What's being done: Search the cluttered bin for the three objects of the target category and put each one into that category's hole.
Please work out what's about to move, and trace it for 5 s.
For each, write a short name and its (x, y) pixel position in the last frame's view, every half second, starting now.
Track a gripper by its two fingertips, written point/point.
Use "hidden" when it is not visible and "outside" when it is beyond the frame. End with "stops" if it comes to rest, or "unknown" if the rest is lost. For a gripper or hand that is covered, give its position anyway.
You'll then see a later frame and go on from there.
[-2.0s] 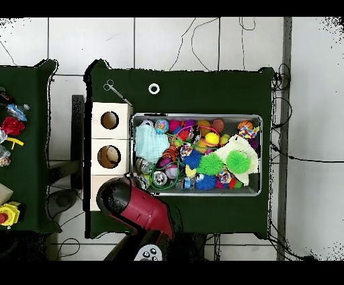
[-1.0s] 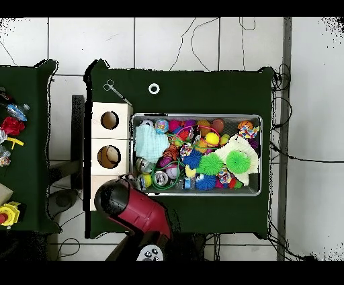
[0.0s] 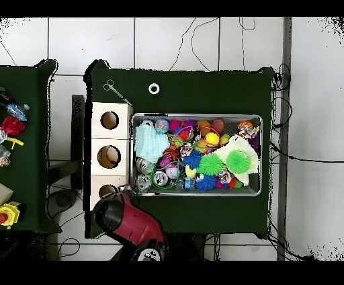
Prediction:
blue toy in clear plastic wrap: (142, 184) (141, 184) (141, 184) (142, 183) (147, 181) (161, 181) (167, 181) (168, 181) (169, 181) (168, 184) (163, 185)
gripper: (134, 190)/(135, 196) (136, 197)/(136, 197) (136, 199)/(136, 199) (137, 195)/(139, 205) (147, 193)/(150, 203) (151, 189)/(155, 199) (151, 181)/(155, 191) (150, 177)/(154, 187) (161, 181)/(166, 191) (167, 193)/(172, 201) (169, 207)/(175, 215)

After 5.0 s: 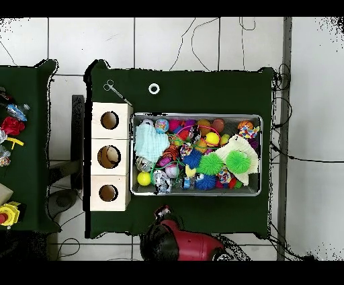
gripper: (169, 206)/(175, 214) (167, 211)/(173, 219) (169, 206)/(175, 215) (173, 214)/(180, 222) (170, 216)/(177, 224) (172, 211)/(179, 218) (175, 203)/(182, 209) (170, 189)/(178, 195) (167, 182)/(174, 187) (165, 180)/(172, 185) (165, 183)/(172, 188)

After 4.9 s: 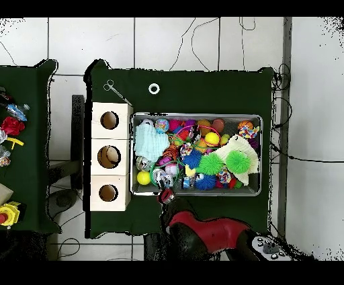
gripper: (165, 183)/(172, 188) (166, 183)/(172, 188) (167, 182)/(173, 187) (169, 187)/(170, 187) (171, 188)/(171, 188) (180, 190)/(180, 190) (185, 183)/(185, 183) (182, 180)/(182, 180) (178, 177)/(185, 185) (173, 192)/(181, 199) (182, 191)/(189, 200)

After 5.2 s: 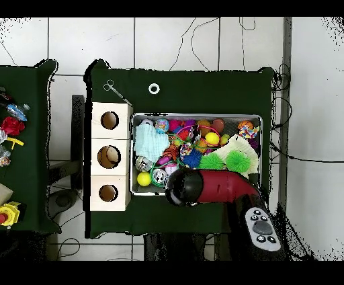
gripper: (186, 189)/(193, 197) (194, 173)/(201, 182) (186, 160)/(192, 169) (167, 160)/(173, 168) (165, 164)/(171, 173) (172, 168)/(178, 177) (175, 174)/(181, 183) (175, 172)/(181, 181) (176, 168)/(182, 176) (176, 172)/(181, 180) (174, 172)/(180, 181)

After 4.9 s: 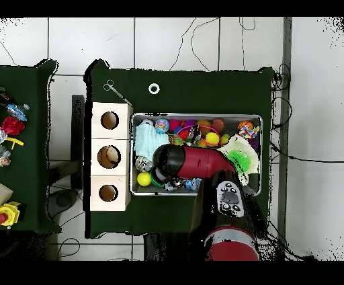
blue toy in clear plastic wrap: (172, 183) (171, 183) (170, 183) (170, 184) (170, 185) (168, 186) (165, 187) hidden hidden (176, 181) hidden
gripper: (175, 172)/(181, 181) (169, 172)/(175, 181) (168, 172)/(174, 180) (168, 173)/(173, 181) (165, 179)/(170, 187) (164, 182)/(169, 190) (167, 186)/(168, 188) (169, 188)/(170, 191) (179, 190)/(181, 193) (187, 183)/(188, 186) (176, 164)/(177, 168)

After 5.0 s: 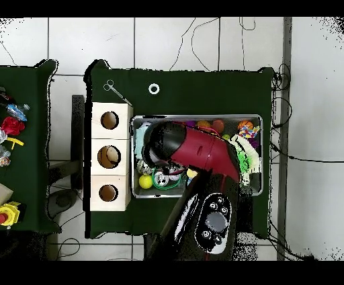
blue toy in clear plastic wrap: hidden hidden hidden hidden hidden hidden (106, 152) (108, 153) stops
gripper: (176, 164)/(177, 168) (147, 141)/(148, 144) (117, 125)/(117, 129) (105, 131)/(105, 135) (98, 140)/(99, 144) (86, 149)/(86, 153) (92, 151)/(92, 154) (100, 156)/(101, 160) (106, 157)/(107, 161) (107, 151)/(107, 154) (106, 151)/(107, 155)

